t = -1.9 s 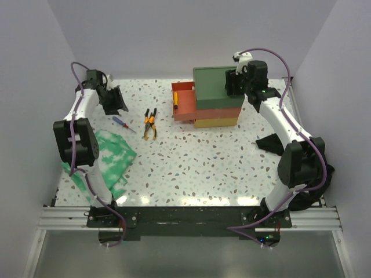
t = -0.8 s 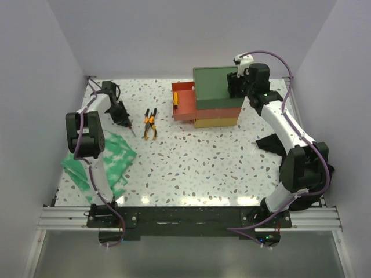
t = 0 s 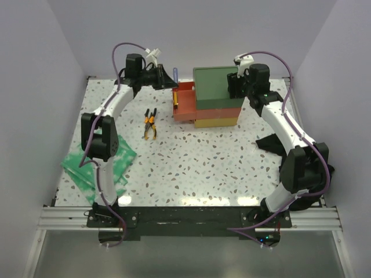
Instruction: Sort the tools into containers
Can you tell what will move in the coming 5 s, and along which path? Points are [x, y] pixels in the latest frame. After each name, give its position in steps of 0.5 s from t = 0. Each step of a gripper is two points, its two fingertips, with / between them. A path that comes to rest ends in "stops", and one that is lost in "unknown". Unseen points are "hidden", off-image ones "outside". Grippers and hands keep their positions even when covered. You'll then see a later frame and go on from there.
blue-handled screwdriver: [176, 80] [183, 92] [187, 99] [186, 100] hidden hidden hidden hidden hidden hidden hidden
red drawer: [194, 101] [194, 101] [194, 101] [199, 101] [212, 101] [217, 101] stops
green drawer: [218, 89] [218, 89] [218, 89] [218, 89] [218, 89] [218, 89] [218, 89] [218, 89] [218, 89] [206, 90] [195, 90]
robot's left gripper: [176, 85]/[177, 85] [179, 91]/[183, 90] [162, 88]/[162, 88] [174, 99]/[174, 99] [196, 98]/[196, 98] [174, 94]/[176, 93] [189, 89]/[190, 89] [196, 90]/[197, 90] [196, 89]/[197, 89] [179, 91]/[180, 91] [170, 93]/[171, 92]

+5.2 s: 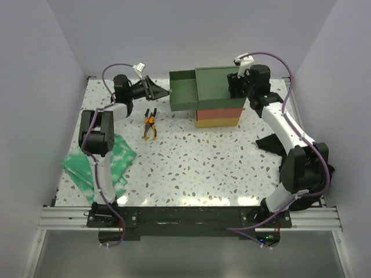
black and orange pliers: [150, 119] [150, 119] [150, 119] [143, 109] [159, 80] [176, 75] [188, 92] stops
robot's left gripper: [168, 94]/[169, 92] [138, 105]/[145, 103] [144, 117]/[148, 116] [142, 110]/[142, 110] [158, 72]/[158, 72] [175, 71]/[175, 71] [175, 71]/[179, 69] [145, 96]/[153, 97] [139, 121]/[147, 124] [138, 123]/[145, 125] [141, 126]/[148, 128]

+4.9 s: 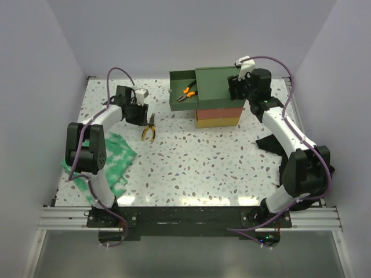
green drawer: [192, 90] [192, 90] [192, 90] [192, 90] [192, 90] [192, 90] [192, 90] [206, 89] [219, 89] stops
black and orange pliers: [188, 92] [188, 92] [188, 92] [188, 92] [188, 92] [188, 92] [188, 92] [199, 92] hidden hidden hidden
yellow needle-nose pliers: [150, 129] [149, 127] [152, 72] [185, 73] [187, 87] [189, 92] [189, 92] [200, 91] hidden hidden hidden
robot's left gripper: [140, 122]/[147, 124] [145, 129]/[145, 129] [148, 80]/[148, 80] [183, 77]/[183, 77] [182, 85]/[183, 86] [164, 66]/[166, 66] [154, 85]/[154, 85] [183, 88]/[183, 88] [199, 97]/[199, 97] [174, 88]/[181, 90] [139, 84]/[156, 87]
robot's right gripper: [229, 90]/[242, 85] [229, 90]/[242, 85] [229, 90]/[242, 85] [229, 90]/[242, 85] [229, 90]/[242, 85] [229, 90]/[242, 85] [229, 91]/[242, 85] [229, 91]/[242, 85] [230, 91]/[243, 86] [231, 92]/[247, 86] [245, 104]/[267, 100]

